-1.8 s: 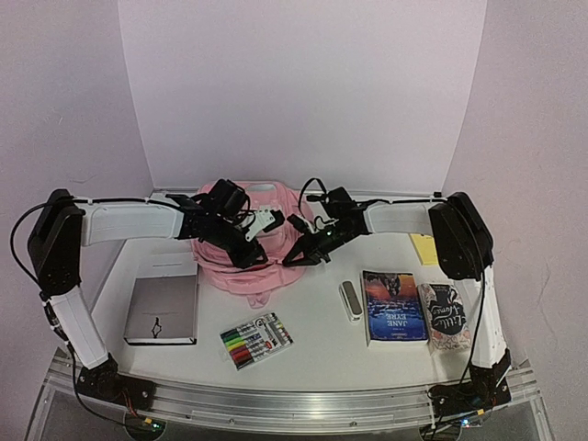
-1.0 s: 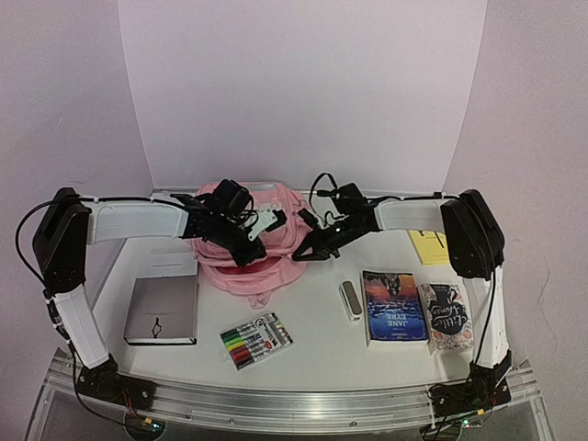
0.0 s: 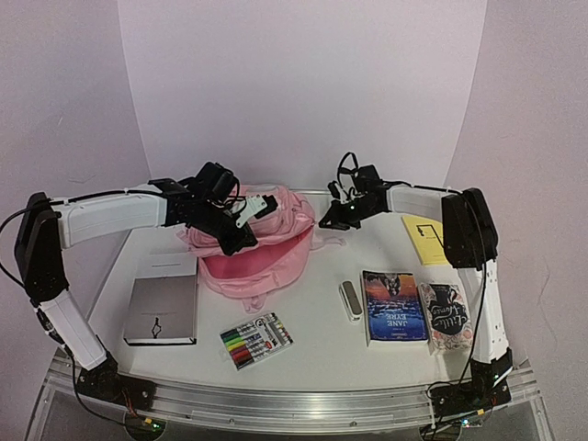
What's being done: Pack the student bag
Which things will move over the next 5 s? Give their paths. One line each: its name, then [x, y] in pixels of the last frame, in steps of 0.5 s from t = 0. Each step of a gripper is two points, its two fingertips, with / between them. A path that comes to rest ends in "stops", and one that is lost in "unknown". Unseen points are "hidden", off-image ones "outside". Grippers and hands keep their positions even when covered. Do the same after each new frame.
pink backpack: [254, 241] [267, 232] [278, 224] stops
grey and white hardcover book: [164, 298] [164, 298] [164, 298] [164, 298] [164, 298] [164, 298] [169, 297] [183, 294] [190, 293] [187, 291] [198, 281]
robot's left gripper: [254, 242]/[255, 243] [261, 232]/[261, 232] [254, 217]/[269, 234] [196, 228]/[232, 229] [129, 291]/[162, 271] [118, 309]/[144, 285] [134, 303]/[157, 280] [148, 299]/[165, 279] [156, 302]/[174, 282] [153, 303]/[171, 283] [150, 302]/[169, 282]
robot's right gripper: [324, 225]/[324, 225] [335, 222]/[335, 222] [346, 215]/[363, 220] [351, 173]/[370, 183] [330, 205]/[345, 219] [292, 237]/[309, 246] [275, 250]/[292, 255] [242, 272]/[255, 274] [222, 293]/[233, 295] [218, 293]/[221, 294] [214, 285]/[214, 285]

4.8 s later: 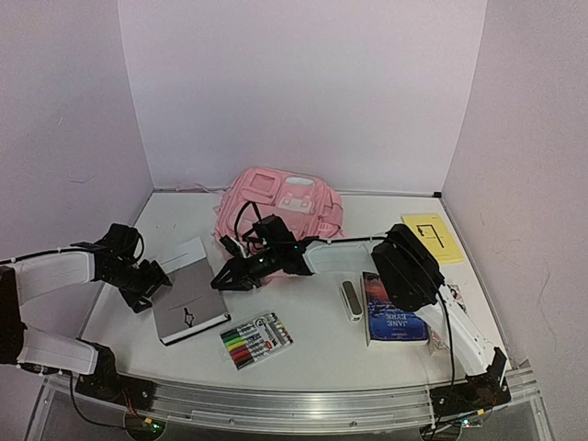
grey and white hardcover book: [186, 290] [212, 271] [227, 263] [208, 292] [208, 292] [208, 292] [211, 290] [214, 285] [219, 279] [224, 278] [229, 278]
pack of coloured markers: [256, 340] [256, 340] [257, 343] [259, 354] stops
robot's left gripper: [152, 303]/[170, 283] [148, 287]/[170, 263] [163, 249]/[185, 223] [184, 257]/[201, 231] [173, 264]/[192, 236] [154, 302]/[170, 268] [164, 324]/[179, 292] [174, 306]/[185, 278] [184, 288]/[195, 269] [193, 288]/[203, 264] [198, 285]/[205, 260]
robot's right gripper: [213, 287]/[217, 289] [220, 272]/[220, 272] [264, 210]/[264, 210] [282, 217]/[295, 228] [272, 266]/[289, 274] [253, 250]/[265, 251] [247, 272]/[253, 270] [250, 272]/[255, 269] [254, 271]/[259, 268] [257, 271]/[262, 269] [260, 270]/[265, 268]

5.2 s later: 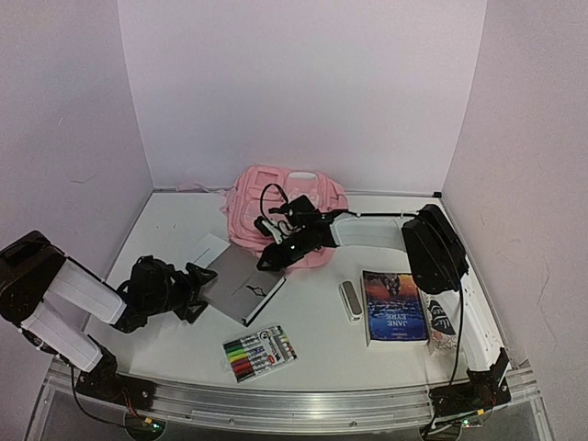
grey and white hardcover book: [231, 278] [229, 283] [226, 287] [223, 291] [221, 292] [219, 282] [217, 272] [202, 261] [196, 269] [197, 267] [199, 264]
robot's left gripper: [207, 301]/[216, 272] [222, 302]/[229, 273] [203, 288]/[212, 259] [193, 296]/[203, 266] [180, 311]/[189, 279] [196, 314]/[205, 284] [211, 285]/[214, 273] [186, 271]/[188, 261] [188, 280]/[191, 270] stops
robot's right gripper: [259, 269]/[265, 267] [262, 267]/[268, 263] [252, 277]/[267, 272] [259, 288]/[261, 288] [262, 282]/[262, 282] [261, 279]/[261, 279] [261, 278]/[262, 280] [271, 225]/[285, 221] [290, 244]/[297, 231] [281, 256]/[286, 241] [280, 243]/[280, 242]

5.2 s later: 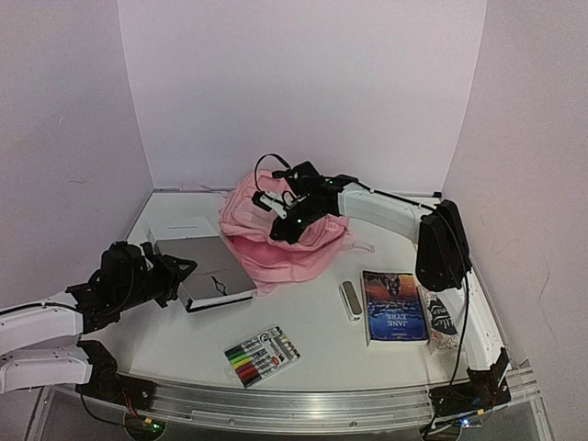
pink backpack: [285, 227] [283, 230] [281, 232] [281, 232] [280, 232] [281, 232] [283, 227] [282, 227] [275, 234] [265, 238] [261, 241]
grey and white hardcover book: [199, 263] [200, 265] [199, 266] [195, 266] [192, 266] [193, 266] [209, 266] [225, 255] [242, 232] [259, 223] [269, 224]
robot's left gripper: [190, 274]/[194, 264] [191, 275]/[195, 265] [188, 275]/[192, 264] [185, 275]/[188, 265] [182, 276]/[185, 265] [180, 277]/[183, 267] [191, 274]/[194, 264] [223, 269]/[227, 259] [231, 239]/[233, 229] [249, 230]/[252, 221] [263, 230]/[266, 221]
robot's right gripper: [273, 236]/[274, 235] [263, 258]/[272, 247] [257, 275]/[264, 263] [263, 268]/[267, 260] [268, 275]/[272, 262] [270, 264]/[271, 263] [261, 218]/[261, 217] [263, 196]/[263, 196] [255, 199]/[255, 199] [247, 196]/[248, 196] [243, 193]/[244, 193]

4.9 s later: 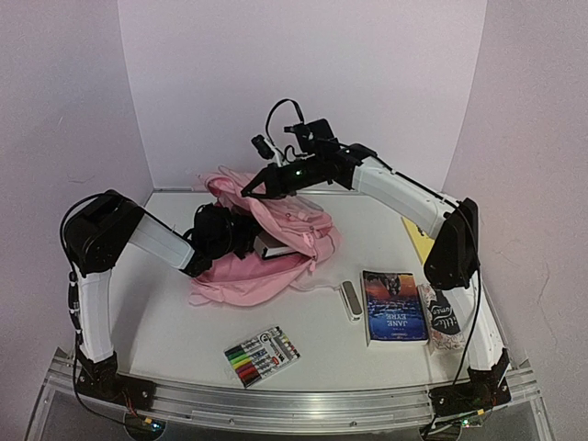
pink backpack: [262, 241] [259, 241] [262, 239] [272, 237] [284, 233] [291, 227] stops
grey and white hardcover book: [267, 224] [273, 224] [277, 225] [291, 223] hidden hidden hidden hidden hidden hidden hidden
grey and white stapler: [350, 300] [350, 300] [350, 300] [350, 300] [350, 300] [350, 300] [350, 300] [350, 300] [338, 298] [322, 296] [322, 296]
blue Jane Eyre book: [394, 308] [394, 308] [394, 308] [394, 308] [394, 308] [394, 308] [394, 308] [394, 308] [378, 303] [359, 298] [359, 298]
floral Little Women book: [447, 317] [447, 317] [447, 317] [447, 317] [447, 317] [447, 317] [447, 317] [447, 317] [432, 315] [414, 311] [414, 311]
robot's left gripper: [262, 231]/[265, 222] [257, 234]/[264, 217] [257, 240]/[260, 231] [270, 234]/[274, 224] [240, 241]/[254, 213] [214, 248]/[238, 224] [238, 257]/[267, 244] [246, 262]/[274, 251] [248, 263]/[275, 250] [296, 274]/[321, 267] [321, 304]/[341, 303]
robot's right gripper: [244, 194]/[244, 194] [243, 190]/[244, 190] [246, 185]/[247, 185] [249, 191]/[249, 191] [263, 203]/[263, 203] [282, 223]/[300, 221] [403, 224]/[420, 215] [481, 309]/[489, 286] [473, 331]/[475, 306] [424, 295]/[432, 273] [382, 258]/[398, 252]

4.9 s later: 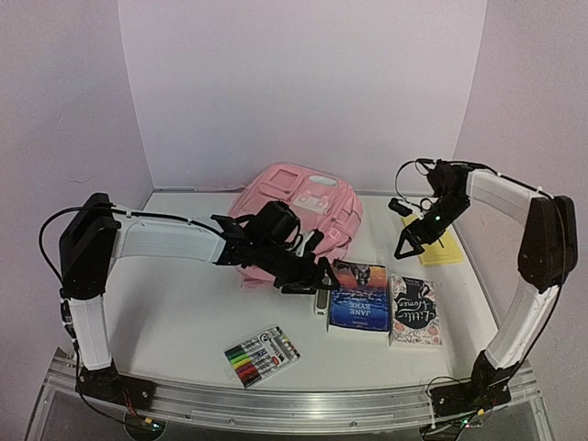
grey and white stapler: [322, 296] [322, 296] [313, 300] [304, 305] [296, 309] hidden hidden hidden [275, 300] stops
blue Jane Eyre book: [359, 298] [359, 298] [351, 304] [344, 311] [336, 317] [336, 317] [335, 316] [334, 314] [332, 306] [332, 304] [330, 297]
robot's left gripper: [316, 292]/[338, 288] [320, 321]/[338, 318] [322, 326]/[344, 320] [287, 303]/[310, 294] [316, 317]/[340, 313] [284, 326]/[312, 319] [302, 328]/[325, 321] [306, 322]/[322, 319] [314, 300]/[327, 293] [311, 303]/[321, 298] [316, 293]/[321, 291]
robot's right gripper: [396, 256]/[411, 245] [372, 264]/[389, 260] [368, 279]/[384, 277] [338, 286]/[355, 283] [344, 284]/[361, 284] [353, 301]/[371, 301] [350, 311]/[365, 311] [350, 312]/[361, 314] [349, 312]/[360, 314] [347, 312]/[360, 315] [348, 272]/[365, 278]

